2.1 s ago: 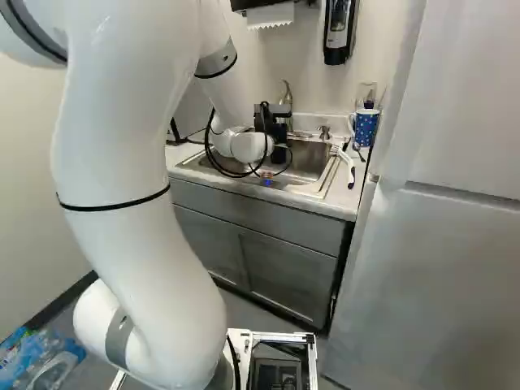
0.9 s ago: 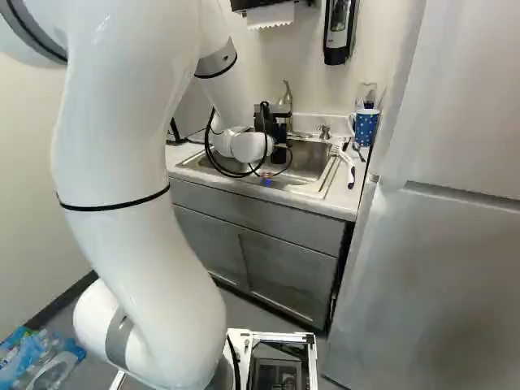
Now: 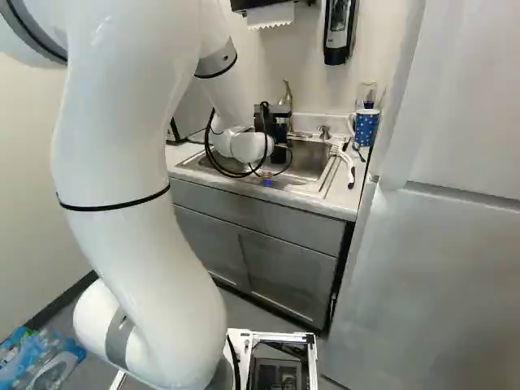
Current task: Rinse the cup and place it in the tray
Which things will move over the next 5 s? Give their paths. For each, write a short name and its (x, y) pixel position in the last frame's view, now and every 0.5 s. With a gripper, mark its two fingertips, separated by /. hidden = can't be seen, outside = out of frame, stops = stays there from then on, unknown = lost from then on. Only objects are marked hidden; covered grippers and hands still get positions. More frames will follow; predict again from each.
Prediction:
black cup: (279, 144) (279, 144) (279, 144) (272, 144) (261, 144) (250, 142) (239, 136) (229, 130) (220, 124) stops
black robot gripper: (270, 135)/(287, 136) (270, 135)/(287, 136) (270, 135)/(287, 136) (264, 135)/(281, 137) (252, 136)/(269, 137) (241, 134)/(258, 135) (229, 129)/(247, 130) (220, 124)/(237, 125) (210, 119)/(228, 119) stops

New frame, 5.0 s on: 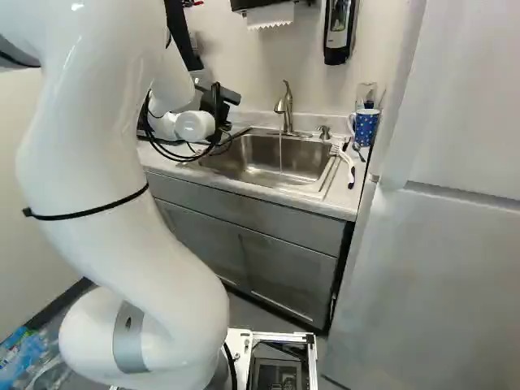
black robot gripper: (210, 115)/(226, 123) (212, 114)/(224, 125) (214, 113)/(222, 126) (215, 113)/(221, 128) (217, 112)/(219, 129) (220, 113)/(218, 130) (221, 113)/(217, 130) (222, 114)/(216, 130) (220, 113)/(217, 129) (218, 113)/(218, 129) (216, 112)/(220, 128)

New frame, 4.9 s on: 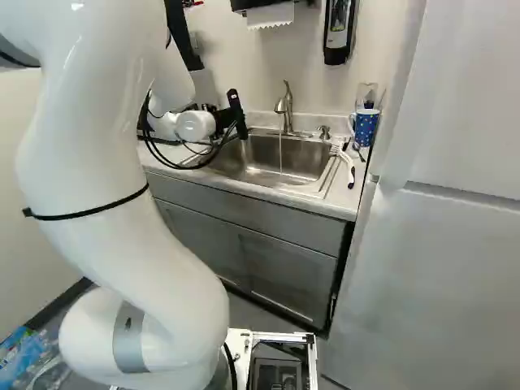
black robot gripper: (216, 112)/(219, 128) (214, 113)/(222, 128) (212, 114)/(223, 126) (211, 115)/(225, 124) (210, 116)/(226, 122) (209, 118)/(227, 119) (209, 119)/(227, 119) (207, 115)/(225, 115) (206, 111)/(223, 111) (206, 114)/(224, 114) (207, 117)/(225, 117)

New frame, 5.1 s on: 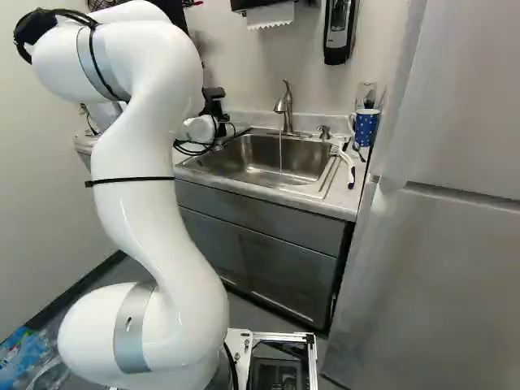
black robot gripper: (207, 118)/(225, 118) (206, 119)/(227, 119) (206, 119)/(228, 120) (204, 115)/(231, 115) (201, 109)/(233, 109) (200, 102)/(232, 101) (201, 96)/(234, 95) (203, 89)/(236, 89) (209, 83)/(242, 82) (219, 76)/(252, 77) (226, 72)/(259, 73)

